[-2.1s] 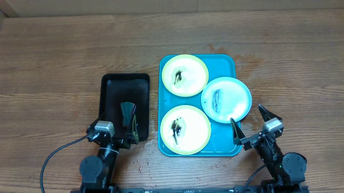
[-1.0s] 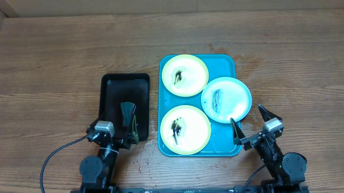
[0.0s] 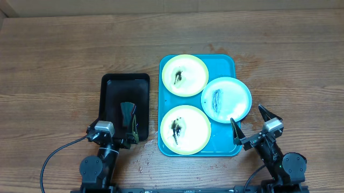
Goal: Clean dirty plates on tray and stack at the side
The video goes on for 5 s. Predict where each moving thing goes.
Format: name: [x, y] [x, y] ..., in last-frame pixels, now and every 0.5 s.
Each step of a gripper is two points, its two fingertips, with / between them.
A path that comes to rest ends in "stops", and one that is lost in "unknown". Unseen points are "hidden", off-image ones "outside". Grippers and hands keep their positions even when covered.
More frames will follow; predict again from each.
green and red sponge: [128, 114] [128, 114] [128, 114] [128, 114] [128, 114] [128, 115] [128, 115] [127, 114] [126, 112] [129, 117] [134, 99]
robot's left gripper: [106, 112]/[133, 115] [109, 113]/[134, 115] [111, 112]/[135, 115] [106, 106]/[134, 102] [113, 119]/[139, 111] [116, 111]/[138, 107] [108, 113]/[128, 106] [127, 120]/[129, 120] [125, 114]/[125, 114] [129, 120]/[129, 120] [131, 102]/[131, 102]
robot's right gripper: [232, 119]/[258, 107] [231, 119]/[258, 107] [231, 121]/[256, 105] [237, 107]/[263, 101] [213, 117]/[229, 117] [209, 131]/[212, 131] [213, 128]/[213, 128] stops

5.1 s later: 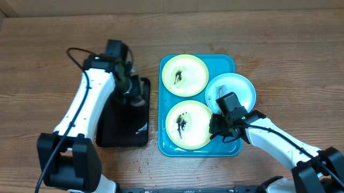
yellow plate: [190, 125] [190, 125] [190, 125] [191, 124] [190, 124] [189, 121] [189, 117] [191, 119] [187, 126] stops
light blue plate: [230, 96] [231, 96] [231, 96] [232, 94] [232, 94] [232, 94] [232, 94] [236, 91] [236, 90] [236, 91] [235, 93]
green and red sponge: [135, 95] [183, 110] [177, 117] [189, 116] [193, 130] [183, 125] [171, 114] [185, 115] [200, 123] [183, 117] [165, 112]
robot's left gripper: [138, 97]/[139, 97] [192, 116]/[192, 116] [170, 120]/[170, 120] [192, 117]/[192, 117] [195, 137]/[195, 137] [166, 128]/[167, 128] [169, 116]/[170, 116] [204, 113]/[204, 113] [198, 126]/[198, 126] [163, 127]/[163, 127] [159, 118]/[159, 118]

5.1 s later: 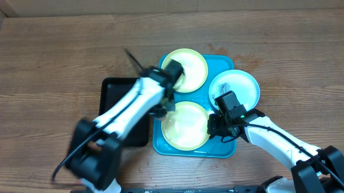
yellow plate: [185, 126] [179, 114] [173, 102] [156, 96] [134, 99] [132, 98] [133, 96] [138, 98] [135, 107] [132, 109] [187, 78]
green and red sponge: [162, 110] [148, 115] [134, 119] [125, 122] [125, 122] hidden hidden hidden hidden hidden hidden
robot's left gripper: [158, 112]/[158, 112] [125, 114]/[125, 113] [114, 123]/[132, 114] [84, 97]/[110, 82] [84, 103]/[111, 89] [83, 102]/[110, 87] [85, 105]/[111, 89] [86, 105]/[112, 90] [87, 98]/[114, 86] stops
robot's right gripper: [211, 128]/[211, 128] [211, 128]/[212, 128] [216, 120]/[216, 120] [173, 86]/[173, 86] [155, 93]/[155, 93] [156, 95]/[156, 95] [157, 95]/[157, 95] [156, 94]/[156, 94] [146, 100]/[146, 100] [142, 104]/[142, 104] [186, 82]/[186, 82]

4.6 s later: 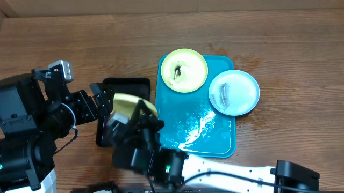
yellow plate: [131, 108] [201, 71] [272, 81] [287, 99] [277, 99] stops
light blue plate: [234, 93] [234, 93] [234, 93] [234, 93] [234, 92] [233, 92] [226, 96] [195, 118] [194, 122] stops
green and red sponge: hidden [125, 122] [125, 122] [125, 122] [125, 122] [125, 122] [125, 122] [125, 122] [125, 122] [126, 119] [133, 114]
black tray: [124, 112] [124, 112] [124, 112] [124, 112] [124, 112] [124, 112] [124, 112] [124, 112] [124, 112] [124, 111] [128, 106]
robot's left gripper: [85, 98]/[113, 88] [85, 98]/[113, 88] [85, 98]/[113, 88] [85, 98]/[113, 88] [85, 97]/[113, 87] [87, 100]/[115, 91] [83, 107]/[113, 99] [93, 120]/[117, 112] [110, 123]/[130, 118] [128, 126]/[128, 126] [132, 113]/[133, 113]
robot's right gripper: [146, 101]/[146, 101] [201, 75]/[201, 75] [323, 103]/[323, 103] [291, 123]/[291, 123] [276, 92]/[289, 104] [251, 94]/[256, 96] [254, 102]/[254, 102] [218, 121]/[219, 121] [216, 118]/[225, 118] [213, 120]/[222, 121] [213, 120]/[222, 120]

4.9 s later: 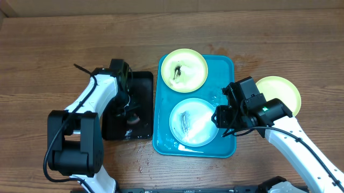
green and red sponge: [132, 114] [138, 113] [138, 116] [138, 119] [136, 108] [162, 108] [187, 109] [191, 111] [181, 114] [197, 118] [194, 121]
black tray: [128, 106] [128, 106] [128, 109] [128, 113] stops
robot's left gripper: [132, 115]/[132, 115] [134, 114]/[134, 114] [135, 116]/[135, 116] [138, 120]/[138, 120] [136, 111]/[136, 110] [161, 94]/[161, 94] [189, 104]/[189, 104] [189, 118]/[189, 118] [174, 116]/[174, 116] [205, 118]/[205, 118] [196, 131]/[196, 131]
robot's right gripper: [213, 120]/[222, 120] [213, 120]/[222, 120] [213, 121]/[222, 121] [213, 121]/[222, 121] [219, 117]/[229, 118] [218, 118]/[225, 119] [218, 122]/[219, 122] stops

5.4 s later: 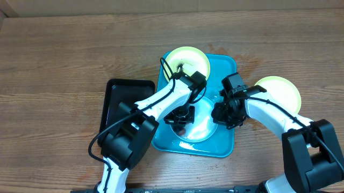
light blue plate: [194, 118] [192, 115] [198, 113] [197, 115] [194, 118] [190, 120] [191, 120] [191, 121] [186, 113] [146, 87] [126, 90]
green and red sponge: [181, 124] [177, 111] [198, 108] [212, 115] [198, 115] [173, 113] [152, 118] [131, 122] [127, 127] stops
robot's left gripper: [176, 126]/[176, 126] [173, 111]/[173, 111] [204, 111]/[204, 111] [217, 118]/[217, 118] [198, 118]/[198, 118] [168, 116]/[169, 116] [161, 110]/[161, 110] [122, 116]/[122, 116] [113, 120]/[138, 111] [81, 100]/[111, 86] [76, 109]/[108, 96]
robot's right gripper: [217, 122]/[217, 122] [216, 122]/[217, 122] [220, 121]/[220, 121] [220, 121]/[220, 121] [215, 122]/[215, 122] [215, 122]/[215, 122] [215, 123]/[215, 123] [215, 123]/[215, 123] [219, 109]/[219, 109] [168, 80]/[168, 80] [155, 89]/[155, 89]

